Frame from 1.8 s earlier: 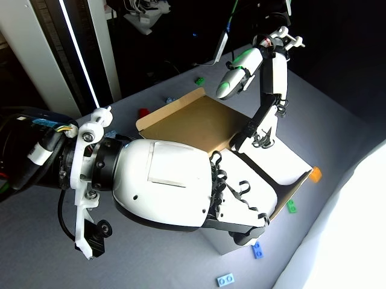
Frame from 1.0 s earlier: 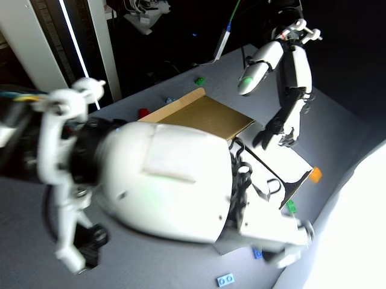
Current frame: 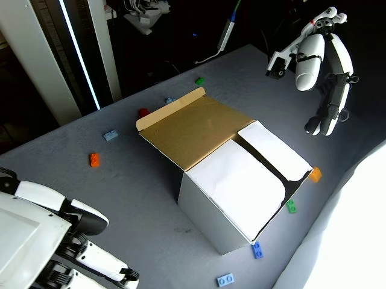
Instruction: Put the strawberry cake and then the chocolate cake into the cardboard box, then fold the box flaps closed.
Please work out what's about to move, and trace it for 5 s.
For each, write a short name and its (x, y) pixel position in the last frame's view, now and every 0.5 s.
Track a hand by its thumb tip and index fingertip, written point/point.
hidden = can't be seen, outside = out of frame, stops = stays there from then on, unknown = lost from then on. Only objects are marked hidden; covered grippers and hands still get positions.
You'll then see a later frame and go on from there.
white cardboard box: (228, 169) (228, 169) (228, 169) (228, 169) (227, 166) (225, 160) (227, 154) (236, 165) (244, 176) (241, 166) (243, 170)
left robot hand: (107, 223)/(136, 284) (83, 198)/(104, 254) (76, 193)/(93, 249) (70, 188)/(83, 243) (66, 185)/(77, 240) (66, 184)/(77, 239) (65, 184)/(77, 237) stops
right robot hand: (302, 89)/(309, 131) (308, 87)/(300, 120) (286, 84)/(273, 116) (264, 80)/(247, 113) (250, 75)/(231, 109) (247, 68)/(231, 104) (254, 61)/(239, 103) (265, 62)/(245, 106) (275, 63)/(250, 110) (274, 58)/(256, 112) (273, 65)/(258, 113)

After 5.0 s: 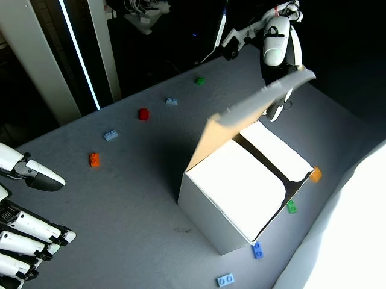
white cardboard box: (243, 170) (243, 176) (243, 182) (245, 185) stops
right robot hand: (273, 65)/(258, 113) (270, 71)/(260, 118) (268, 78)/(262, 123) (277, 81)/(278, 128) (265, 75)/(280, 127) (239, 76)/(260, 131) (211, 84)/(229, 139) (206, 83)/(222, 140) (207, 83)/(224, 140) (221, 81)/(241, 137) (238, 72)/(258, 124)

